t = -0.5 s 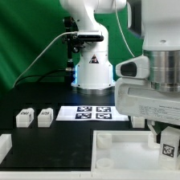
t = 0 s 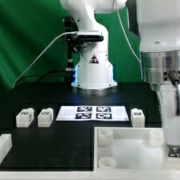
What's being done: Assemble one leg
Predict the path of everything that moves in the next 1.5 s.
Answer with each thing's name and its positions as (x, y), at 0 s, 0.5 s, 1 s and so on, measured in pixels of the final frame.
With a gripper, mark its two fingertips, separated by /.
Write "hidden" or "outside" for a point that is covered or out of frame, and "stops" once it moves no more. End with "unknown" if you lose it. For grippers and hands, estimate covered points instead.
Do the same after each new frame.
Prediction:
gripper: (173, 142)/(176, 150) (174, 141)/(173, 150) (175, 136)/(176, 153) outside

